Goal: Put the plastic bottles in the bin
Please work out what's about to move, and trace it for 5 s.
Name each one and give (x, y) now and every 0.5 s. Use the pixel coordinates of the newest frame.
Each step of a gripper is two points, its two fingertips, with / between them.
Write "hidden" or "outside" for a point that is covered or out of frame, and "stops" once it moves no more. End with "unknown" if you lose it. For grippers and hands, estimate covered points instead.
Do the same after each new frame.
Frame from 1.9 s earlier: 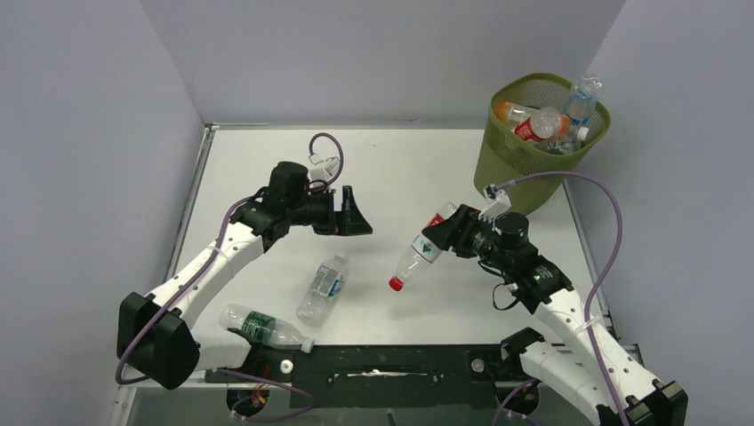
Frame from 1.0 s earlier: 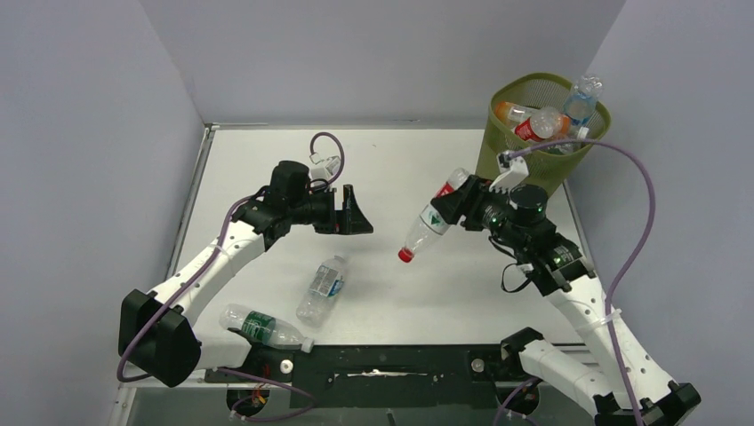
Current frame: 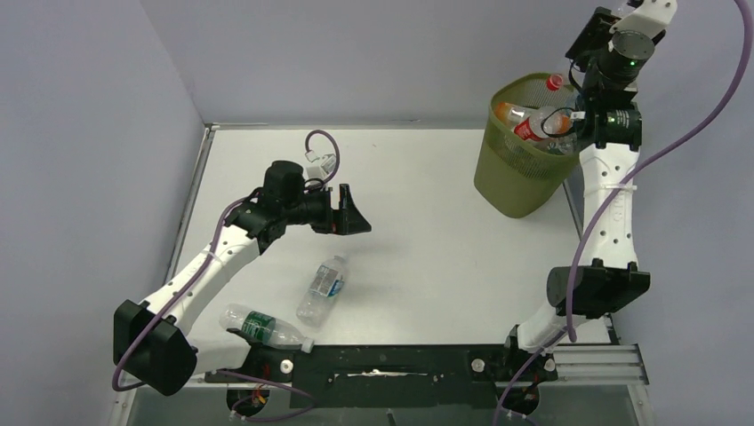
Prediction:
red-capped bottle with red and white label: (591, 62) (577, 74) (563, 86) (557, 92) (560, 92) stops
robot's left gripper: (348, 224)/(370, 226) (346, 223)/(367, 225) (346, 223)/(367, 225) (345, 222)/(366, 225) (346, 222)/(366, 224) (345, 221)/(366, 223) (328, 229)/(353, 229) (309, 247)/(338, 244) (299, 271)/(331, 268) (289, 292)/(323, 291) (292, 298)/(327, 301)
robot's right gripper: (588, 31)/(616, 41) (559, 53)/(583, 59) (528, 70)/(553, 73) (517, 84)/(552, 89) (530, 73)/(571, 79) (543, 55)/(589, 61) (490, 89)/(529, 87) (405, 199)/(434, 187) (371, 253)/(397, 242) (369, 259)/(394, 251) (369, 264)/(394, 256)

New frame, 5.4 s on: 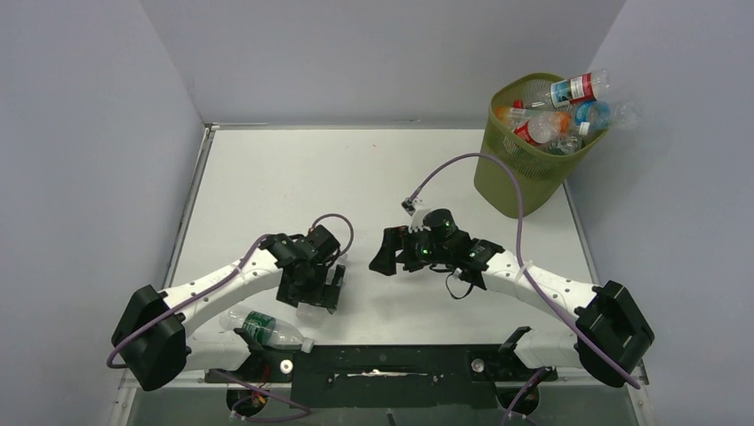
clear bottle with blue and white label: (323, 290) (332, 287) (348, 282) (363, 277) (383, 275) (396, 274) stops
robot's left gripper: (297, 305)/(331, 310) (312, 306)/(338, 312) (329, 296)/(349, 301) (346, 290)/(366, 297) (360, 292)/(379, 301) (374, 292)/(392, 303) (376, 288)/(394, 300) (373, 285)/(392, 297) (367, 278)/(396, 296) (364, 273)/(395, 291) (363, 262)/(394, 279)
robot's right gripper: (370, 266)/(395, 259) (371, 269)/(396, 262) (373, 271)/(398, 264) (379, 264)/(404, 259) (393, 248)/(418, 245) (393, 248)/(417, 246) (393, 247)/(410, 246) (392, 243)/(404, 242) stops

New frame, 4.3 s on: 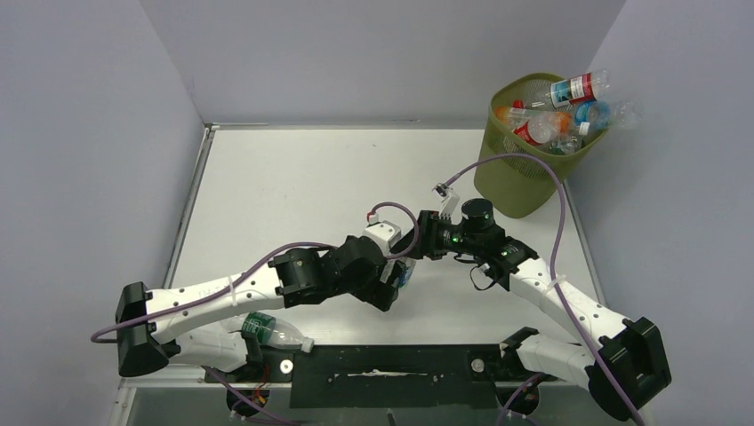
clear bottle with blue and white label: (398, 274) (398, 275) (397, 275) (397, 271) (406, 226) (451, 135) (506, 105) (560, 75) (555, 79) (549, 84) (549, 93)
robot's left gripper: (366, 276)/(396, 294) (363, 268)/(394, 285) (362, 259)/(394, 275) (359, 255)/(391, 271) (354, 251)/(387, 267) (347, 246)/(379, 262) (342, 246)/(375, 262) (340, 245)/(374, 260) stops
robot's right gripper: (392, 248)/(403, 247) (392, 248)/(403, 248) (392, 249)/(403, 248) (392, 248)/(403, 248) (395, 210)/(407, 209) (469, 99)/(482, 100) (566, 56)/(581, 61) (584, 54)/(599, 61) (569, 49)/(586, 56) (560, 59)/(588, 72) (572, 58)/(607, 74)

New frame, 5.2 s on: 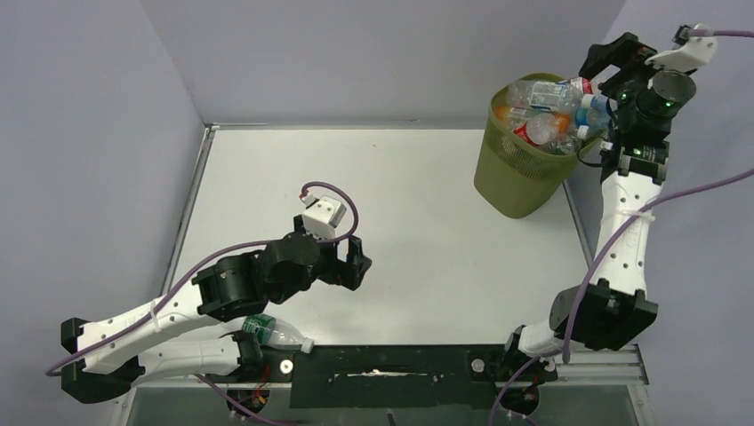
clear bottle with green label: (265, 328) (265, 328) (265, 328) (265, 328) (265, 328) (265, 328) (265, 328) (265, 328) (265, 327) (288, 312) (318, 294)
robot's left gripper: (336, 245)/(370, 259) (333, 245)/(369, 255) (302, 256)/(336, 249) (299, 265)/(332, 254) (296, 261)/(329, 249) (286, 256)/(319, 243) (270, 256)/(304, 242) (271, 252)/(304, 238) (275, 249)/(308, 235) (279, 247)/(312, 233) (288, 249)/(320, 236)
robot's right gripper: (595, 47)/(636, 64) (565, 89)/(606, 97) (469, 161)/(495, 160) (381, 273)/(403, 260) (343, 309)/(362, 288) (320, 324)/(338, 299) (309, 340)/(324, 314) (304, 364)/(314, 340) (305, 358)/(310, 347) (317, 347)/(322, 337) (352, 325)/(359, 316)

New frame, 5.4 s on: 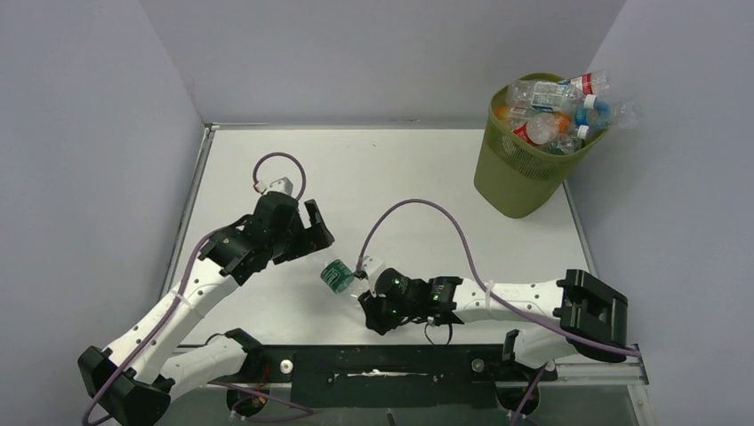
clear bottle with green label: (341, 280) (346, 261) (348, 249) (345, 252) (345, 252) (345, 251) (345, 250) (343, 249) (343, 247) (345, 236) (347, 226)
robot's left gripper: (300, 249)/(332, 238) (315, 255)/(347, 245) (317, 261)/(347, 247) (317, 256)/(342, 237) (315, 243)/(343, 231) (323, 249)/(349, 233) (329, 253)/(351, 232) (332, 251)/(346, 235) (334, 248)/(345, 235) (339, 242)/(349, 228) (343, 228)/(349, 212)
robot's right gripper: (369, 323)/(376, 314) (377, 306)/(385, 298) (370, 297)/(379, 289) (368, 299)/(376, 291) (369, 299)/(377, 291) (368, 297)/(376, 289) (366, 296)/(374, 287) (364, 294)/(373, 286) (361, 297)/(376, 283) (358, 296)/(383, 274) (377, 258)/(409, 244)

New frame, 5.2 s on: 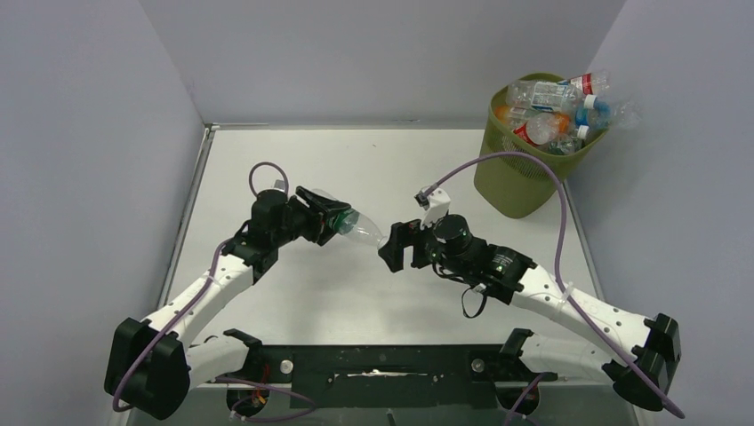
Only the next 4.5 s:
clear bottle with green label: (348, 221) (348, 223) (349, 225) (350, 226) (353, 222) (364, 211) (441, 137) (507, 83) (520, 104) (527, 108)
robot's left gripper: (344, 222)/(348, 206) (347, 228)/(348, 210) (350, 230)/(347, 212) (350, 232)/(348, 213) (351, 232)/(348, 214) (357, 229)/(356, 200) (337, 216)/(339, 190) (336, 224)/(338, 198) stops
robot's right gripper: (380, 250)/(412, 238) (393, 229)/(423, 222) (385, 226)/(409, 219) (378, 229)/(396, 223) (377, 231)/(387, 227) (385, 224)/(395, 220) (445, 160)/(459, 158) (523, 90)/(539, 91) (552, 114)/(566, 117) (548, 115)/(562, 119)

